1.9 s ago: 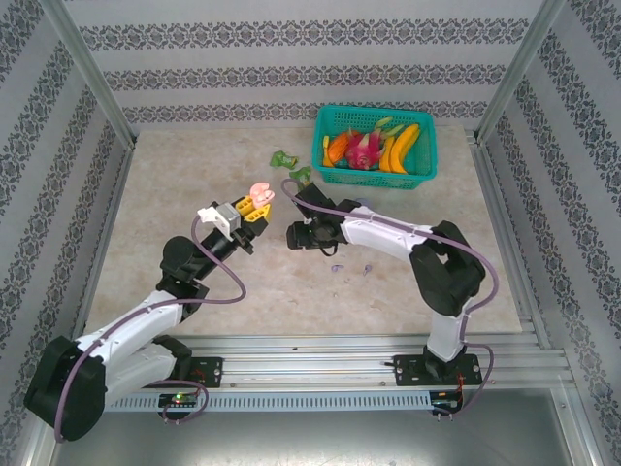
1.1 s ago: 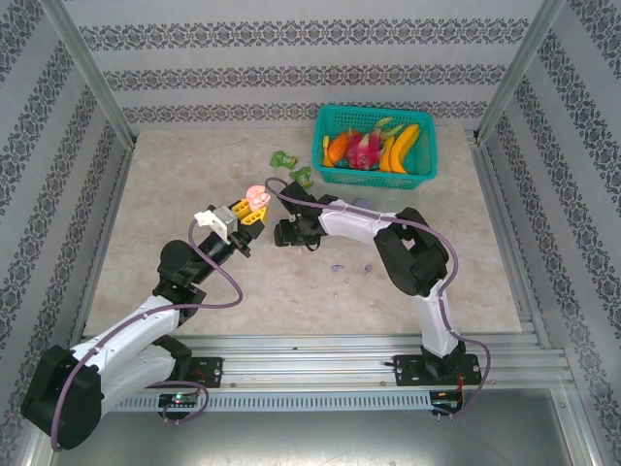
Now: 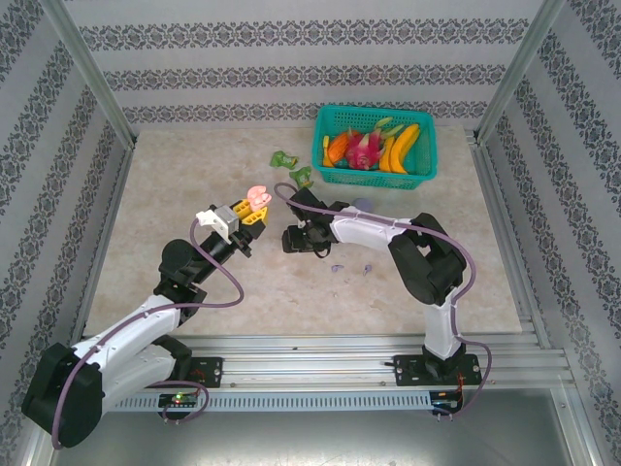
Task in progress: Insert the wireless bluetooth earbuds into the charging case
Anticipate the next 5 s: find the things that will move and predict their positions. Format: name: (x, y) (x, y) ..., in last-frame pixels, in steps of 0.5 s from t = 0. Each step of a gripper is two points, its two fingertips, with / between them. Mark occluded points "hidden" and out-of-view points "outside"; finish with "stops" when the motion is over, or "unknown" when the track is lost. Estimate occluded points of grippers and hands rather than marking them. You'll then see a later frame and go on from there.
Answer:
pink charging case: (258, 198) (258, 198) (259, 197) (259, 197) (259, 197) (258, 196) (259, 196) (272, 202) (290, 195) (303, 182) (305, 178)
robot's left gripper: (261, 203)/(266, 207) (261, 203)/(266, 207) (261, 202)/(267, 207) (261, 202)/(266, 206) (261, 202)/(266, 207) (261, 202)/(266, 206) (260, 201)/(265, 205) (271, 208)/(276, 213) (291, 205)/(295, 209) (305, 186)/(309, 190) (307, 183)/(311, 187)
robot's right gripper: (289, 247)/(305, 246) (291, 246)/(305, 244) (295, 247)/(305, 245) (296, 248)/(301, 246) (302, 251)/(307, 249) (315, 242)/(319, 242) (327, 221)/(331, 221) (324, 190)/(329, 189) (322, 172)/(327, 171) (314, 162)/(319, 162) (308, 170)/(313, 169)

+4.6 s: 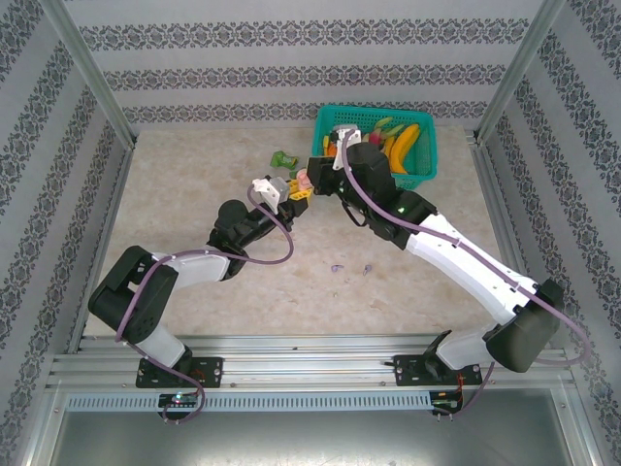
robot's right gripper: (311, 161)/(316, 161) (308, 169)/(313, 169) (307, 166)/(312, 165) (308, 168)/(312, 167) (307, 168)/(311, 168) (305, 170)/(309, 169) (302, 174)/(310, 172) (300, 176)/(310, 174) (301, 173)/(312, 171) stops

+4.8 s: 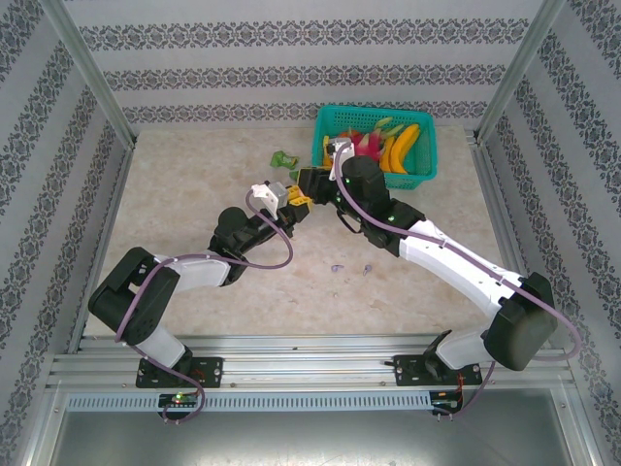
pink charging case: (305, 183) (305, 199) (305, 201) (305, 203) (306, 205) (307, 207) (308, 208) (309, 208) (309, 206) (310, 206) (315, 210)
pink earbud: hidden (309, 201) (309, 203) (309, 205) (310, 207) (311, 209) (311, 210) (312, 209) (313, 208) (314, 207) (318, 211)
robot's left gripper: (308, 191)/(312, 195) (305, 204)/(308, 208) (304, 207)/(307, 211) (305, 209)/(308, 213) (307, 211)/(310, 216) (307, 213)/(310, 217) (308, 214)/(311, 218) (309, 214)/(312, 218) (307, 212)/(311, 216) (311, 213)/(314, 217) (314, 215)/(317, 219)
robot's right gripper: (302, 172)/(313, 171) (327, 164)/(341, 166) (319, 182)/(331, 185) (302, 191)/(311, 191) (318, 194)/(327, 195) (316, 184)/(326, 185) (308, 190)/(317, 191) (312, 196)/(321, 196) (314, 203)/(322, 203) (327, 188)/(335, 189) (307, 191)/(316, 192)

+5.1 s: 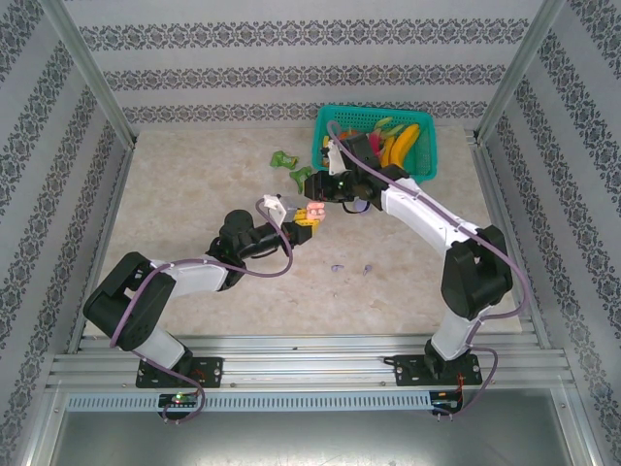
pink charging case: (315, 211) (313, 209) (311, 209) hidden (284, 212) stops
robot's left gripper: (315, 216)/(317, 220) (314, 216)/(317, 220) (302, 209)/(306, 211) (279, 222)/(283, 220) (274, 218)/(291, 206) (258, 210)/(278, 196) (245, 191)/(266, 177) (235, 189)/(257, 175) (230, 203)/(250, 187) (222, 216)/(241, 196) (221, 224)/(235, 201)
robot's right gripper: (305, 192)/(313, 193) (312, 200)/(321, 200) (341, 190)/(354, 194) (353, 204)/(373, 212) (358, 202)/(381, 212) (349, 204)/(375, 212) (350, 204)/(374, 211) (353, 204)/(367, 209) (356, 213)/(370, 217) (317, 226)/(331, 228) (298, 256)/(312, 256)

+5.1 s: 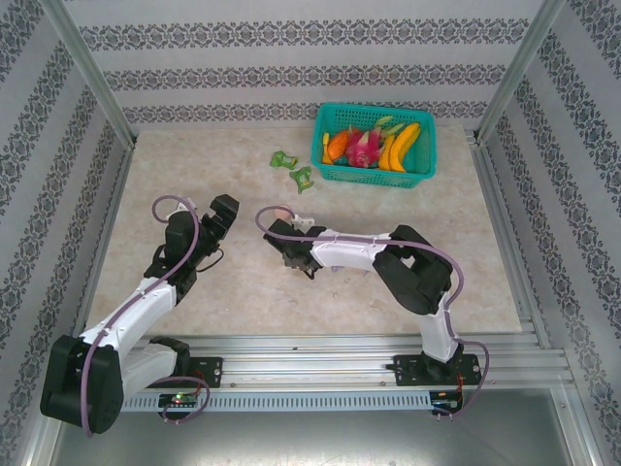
purple charging case: hidden hidden (302, 255) hidden hidden hidden hidden hidden (314, 224) stops
robot's left gripper: (222, 224)/(235, 201) (222, 223)/(235, 199) (220, 226)/(234, 201) (220, 225)/(235, 201) (221, 225)/(235, 201) (221, 225)/(235, 201) (221, 225)/(236, 201) (235, 241)/(252, 222) (266, 248)/(282, 239) (290, 241)/(301, 237) (295, 231)/(304, 227)
robot's right gripper: (297, 255)/(311, 255) (291, 247)/(316, 249) (294, 244)/(318, 250) (292, 251)/(317, 256) (292, 253)/(315, 256) (295, 251)/(315, 255) (298, 250)/(314, 253) (307, 238)/(321, 242) (312, 223)/(325, 230) (306, 220)/(318, 229) (303, 220)/(314, 230)

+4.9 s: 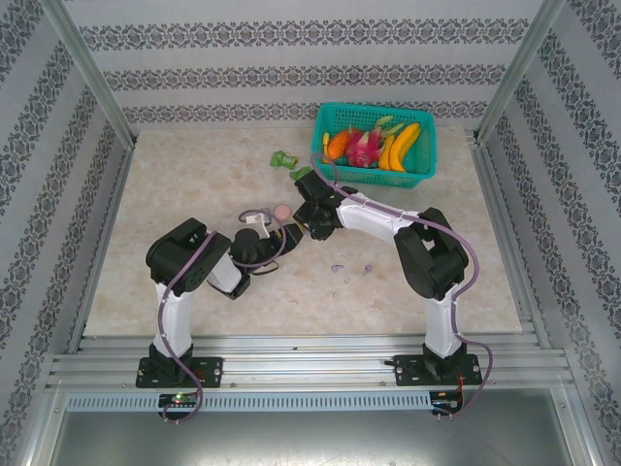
purple charging case: (310, 224) (310, 224) (310, 224) (310, 224) hidden hidden (306, 226) (307, 209) stops
robot's left gripper: (294, 232)/(303, 227) (298, 231)/(306, 226) (302, 234)/(310, 230) (302, 233)/(310, 230) (305, 231)/(311, 228) (307, 231)/(310, 229) (305, 228)/(307, 226) (307, 211)/(309, 211) stops
robot's right gripper: (302, 220)/(313, 230) (305, 219)/(315, 230) (305, 219)/(314, 230) (304, 220)/(314, 231) (303, 222)/(313, 233) (303, 222)/(314, 235) (327, 190)/(343, 209) (326, 205)/(343, 214) (315, 207)/(330, 213) (317, 210)/(330, 215) (325, 214)/(336, 221)

